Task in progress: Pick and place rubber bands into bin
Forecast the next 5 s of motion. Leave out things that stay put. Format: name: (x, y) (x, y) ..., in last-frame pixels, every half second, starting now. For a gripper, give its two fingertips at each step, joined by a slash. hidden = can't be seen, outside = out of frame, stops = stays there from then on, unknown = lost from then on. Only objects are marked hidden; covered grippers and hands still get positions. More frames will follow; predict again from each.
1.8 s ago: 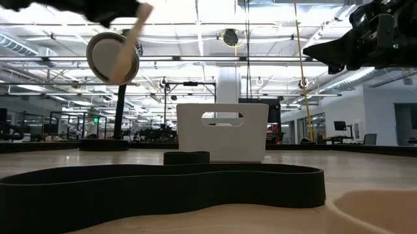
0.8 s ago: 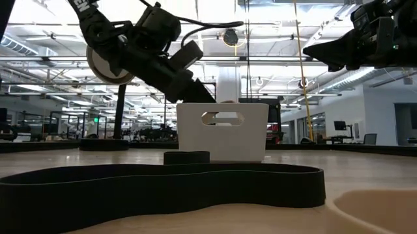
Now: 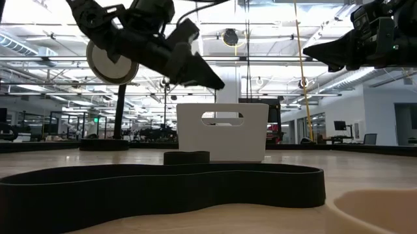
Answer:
robot's left gripper: (220, 84)/(222, 84) (168, 40)/(167, 40) (144, 0)/(144, 0) (124, 15)/(124, 15) (116, 42)/(116, 42) (115, 49)/(114, 49) (116, 49)/(114, 48) (116, 49)/(114, 49) (115, 52)/(113, 51) (114, 58)/(112, 57) (113, 61)/(111, 61)
robot's right gripper: (304, 51)/(304, 51) (304, 53)/(304, 53) (304, 53)/(304, 53) (302, 60)/(302, 60) (302, 62)/(302, 62) (300, 62)/(300, 62) (291, 24)/(291, 24) (232, 20)/(232, 20) (257, 37)/(250, 42) (283, 127)/(253, 131) (298, 96)/(263, 106)

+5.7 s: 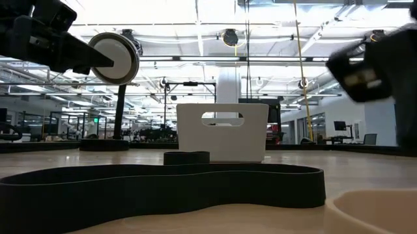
tan rubber band: (378, 215) (377, 150) (375, 82) (350, 60) (316, 56) (315, 62) (268, 34) (230, 79) (223, 104) hidden hidden
robot's left gripper: (113, 62)/(111, 61) (112, 65)/(111, 64) (112, 65)/(111, 64) (112, 65)/(110, 65) (112, 68)/(110, 67) (112, 68)/(110, 67) (112, 67)/(110, 67) (112, 68)/(110, 68) (111, 69)/(109, 69) stops
robot's right gripper: outside/(404, 135) outside (371, 116)/(370, 116) outside (306, 20)/(306, 20) (309, 40)/(309, 40) (263, 8)/(263, 8) (223, 60)/(223, 60) (217, 82)/(217, 82) (224, 76)/(225, 79) (260, 35)/(260, 35)

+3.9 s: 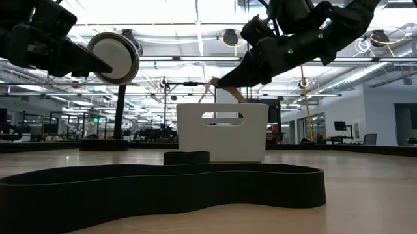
large black rubber band: (156, 192) (156, 192) (156, 192) (156, 192) (156, 192) (156, 192) (156, 192) (156, 192) (156, 192) (166, 186) (159, 149)
robot's left gripper: (112, 68)/(110, 68) (111, 71)/(109, 70) (111, 71)/(109, 71) (111, 72)/(109, 72) (107, 84)/(105, 84) (113, 54)/(113, 53) (154, 55)/(153, 53) (137, 83)/(103, 54) (144, 159)/(114, 156) (130, 197)/(112, 199) (123, 127)/(122, 127)
robot's right gripper: (217, 81)/(217, 82) (222, 83)/(224, 86) (254, 38)/(253, 38) (295, 39)/(295, 39) (303, 51)/(303, 51) (305, 52)/(305, 52) (305, 42)/(305, 42) (305, 37)/(305, 37) (305, 40)/(305, 40) stops

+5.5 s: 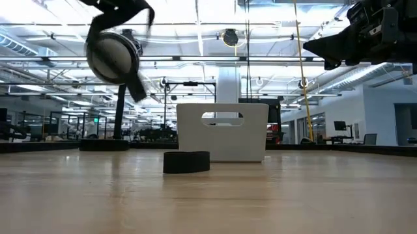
large black rubber band: (123, 47) (108, 77) (106, 91) (150, 80) (209, 97) hidden hidden hidden hidden hidden hidden
robot's left gripper: (138, 8)/(138, 8) (109, 30)/(109, 30) (109, 66)/(109, 66) (156, 39)/(156, 39) (219, 75)/(219, 75) (219, 103)/(220, 103) (219, 102)/(221, 101) (214, 41)/(213, 39) (196, 8)/(196, 7) outside (127, 47)/(127, 47)
robot's right gripper: (304, 44)/(304, 44) (304, 49)/(304, 49) (304, 48)/(304, 48) (304, 46)/(304, 46) (304, 47)/(304, 47) (304, 48)/(304, 48) (304, 48)/(304, 48) (304, 48)/(304, 48) (310, 38)/(310, 38) stops

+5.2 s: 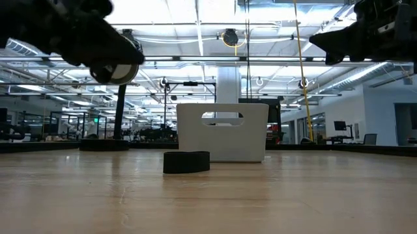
small black rubber band: (186, 162) (186, 162) (192, 161) (197, 131) (216, 31) (221, 83) hidden hidden hidden hidden hidden
robot's left gripper: (144, 56)/(144, 56) (186, 100)/(182, 86) (189, 165)/(187, 162) (190, 160)/(190, 160) (222, 25)/(222, 24) (225, 98)/(225, 98) (223, 92)/(226, 88) (178, 20)/(177, 19) (124, 37)/(124, 37) (95, 23)/(95, 23) (91, 33)/(91, 33)
robot's right gripper: (311, 38)/(311, 38) (311, 42)/(311, 42) (311, 42)/(311, 42) (311, 42)/(311, 42) (311, 42)/(311, 42) (310, 43)/(310, 43) (310, 43)/(310, 43) (311, 38)/(311, 38) (311, 37)/(311, 37) (308, 42)/(308, 42) (308, 52)/(308, 52)

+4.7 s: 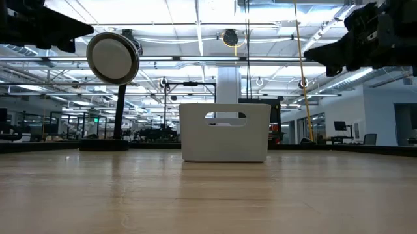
robot's left gripper: (92, 30)/(92, 30) (92, 34)/(92, 34) (93, 39)/(93, 39) stops

